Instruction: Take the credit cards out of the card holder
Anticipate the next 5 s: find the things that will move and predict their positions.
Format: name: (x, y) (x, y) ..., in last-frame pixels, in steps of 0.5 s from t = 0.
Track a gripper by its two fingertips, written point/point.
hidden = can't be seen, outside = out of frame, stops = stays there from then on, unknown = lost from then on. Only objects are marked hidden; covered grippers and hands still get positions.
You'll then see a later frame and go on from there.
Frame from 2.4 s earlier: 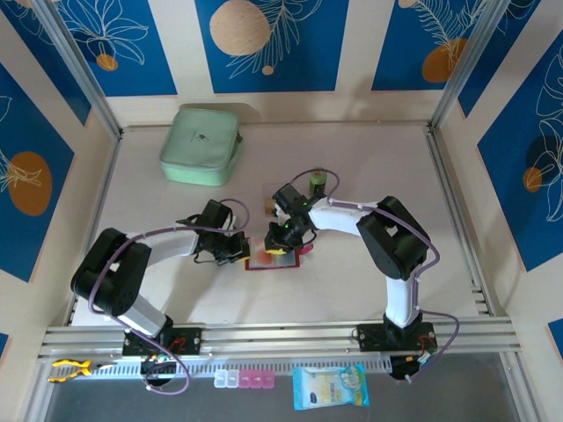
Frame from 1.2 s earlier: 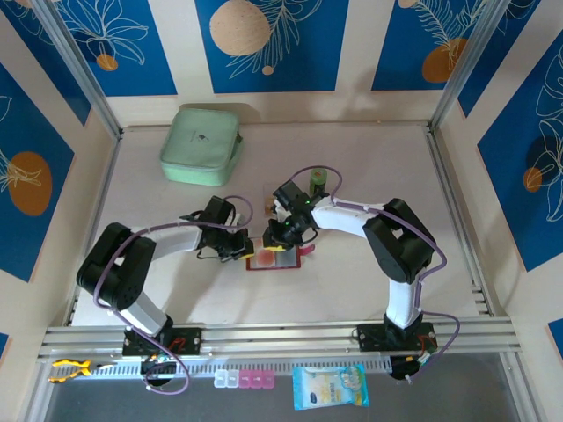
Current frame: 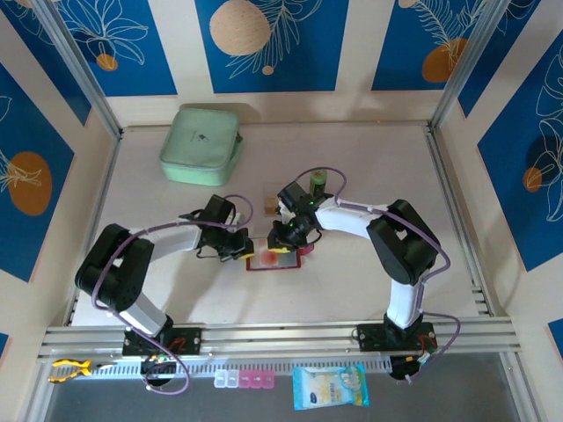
red and white credit card: (268, 252) (268, 252) (268, 252) (268, 252) (268, 252) (273, 251) (277, 226) (281, 200) (285, 176) (284, 180) (283, 185)
robot's left gripper: (253, 253)/(253, 253) (259, 252)/(259, 252) (258, 255)/(259, 254) (258, 255)/(259, 255) (258, 255)/(259, 255) (258, 255)/(259, 255) (254, 250)/(257, 249) (244, 246)/(248, 245) (234, 250)/(238, 249) (230, 250)/(234, 248) (228, 253)/(233, 252)
robot's right gripper: (272, 248)/(277, 249) (274, 247)/(280, 248) (276, 250)/(281, 251) (272, 252)/(277, 253) (274, 251)/(276, 251) (281, 249)/(281, 249) (289, 239)/(290, 239) (297, 203)/(298, 202) (291, 175)/(291, 174) stops

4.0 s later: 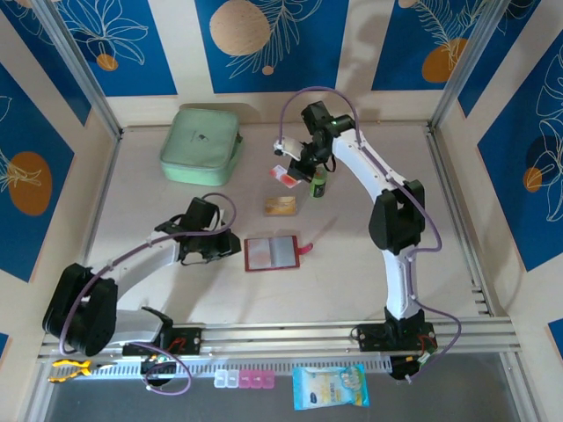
red and white credit card: (285, 176) (284, 181) (283, 185) (281, 190) stops
robot's left gripper: (235, 250)/(239, 249) (230, 250)/(234, 248) (228, 253)/(233, 252) (230, 253)/(234, 252) (240, 254)/(243, 253) (246, 257)/(246, 257) (247, 259)/(247, 259) (246, 258)/(247, 258) (246, 258)/(246, 258) (246, 258)/(246, 258) (244, 252)/(248, 251)
robot's right gripper: (291, 176)/(291, 175) (290, 178)/(290, 178) (290, 180)/(291, 175) (282, 178)/(283, 175) (273, 196)/(275, 194) (276, 234)/(277, 234) (271, 246)/(272, 246) (260, 251)/(267, 252) (261, 252)/(268, 253) (265, 250)/(272, 251) (266, 252)/(272, 254)

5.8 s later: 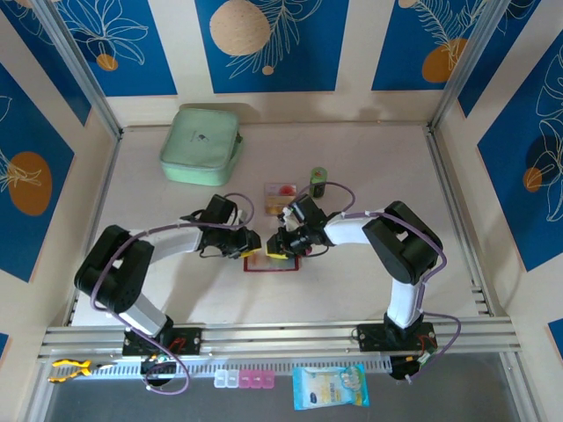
robot's left gripper: (254, 252)/(261, 248) (257, 252)/(262, 249) (258, 252)/(263, 250) (267, 247)/(277, 243) (277, 249)/(291, 243) (281, 254)/(296, 248) (277, 249)/(292, 244) (250, 248)/(263, 243) (249, 253)/(254, 252) stops
robot's right gripper: (267, 253)/(272, 254) (267, 253)/(272, 254) (269, 251)/(274, 252) (284, 236)/(289, 237) (297, 238)/(303, 241) (303, 242)/(310, 245) (300, 243)/(307, 246) (279, 246)/(285, 247) (267, 251)/(273, 252) (266, 251)/(272, 252) (264, 253)/(268, 254)

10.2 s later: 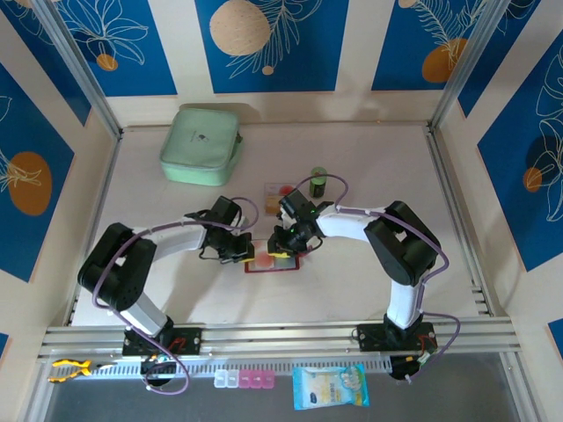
red and white credit card: (265, 255) (265, 255) (265, 254) (265, 254) (267, 253) (271, 253) (276, 252) (280, 245) (285, 225) (287, 207) (286, 186)
robot's left gripper: (252, 258)/(253, 258) (254, 258)/(255, 258) (254, 257)/(255, 257) (254, 258)/(255, 257) (254, 258)/(255, 257) (254, 258)/(255, 257) (254, 258)/(255, 257) (254, 258)/(255, 258) (250, 254)/(253, 253) (248, 249)/(250, 248) (244, 244)/(248, 243)
robot's right gripper: (271, 253)/(277, 254) (269, 254)/(273, 255) (270, 253)/(273, 254) (273, 254)/(274, 254) (279, 253)/(279, 253) (288, 251)/(289, 251) (283, 250)/(285, 250) (284, 248)/(285, 248) (291, 227)/(291, 227) (295, 209)/(295, 209) (293, 185)/(294, 185)

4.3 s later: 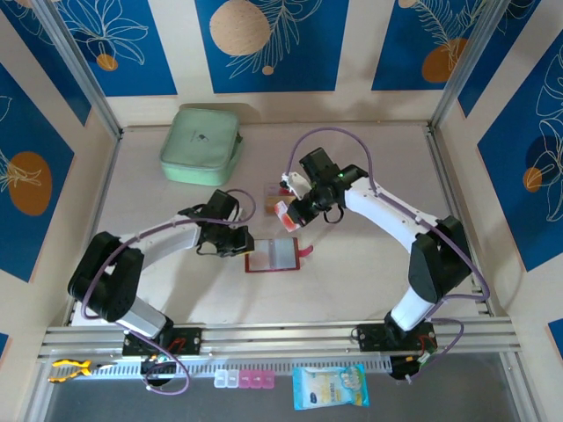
red and white credit card: (287, 216) (286, 194) (285, 183) (283, 176) (282, 177) (283, 187) (282, 190) (282, 190) hidden (282, 190) (282, 190)
robot's left gripper: (249, 250)/(252, 249) (246, 246)/(249, 245) (243, 243)/(246, 242) (243, 240)/(246, 239) (242, 240)/(245, 239) (242, 240)/(245, 239) (241, 241)/(244, 240) (239, 242)/(242, 241) (241, 247)/(244, 245) stops
robot's right gripper: (292, 218)/(292, 217) (296, 194)/(296, 193) (291, 186)/(291, 185) (290, 182)/(290, 182) (288, 175)/(289, 175) (291, 188)/(291, 187) (291, 184)/(293, 179) (282, 202)/(284, 198) (278, 231)/(281, 228) (277, 246)/(281, 244) (272, 240)/(274, 239)

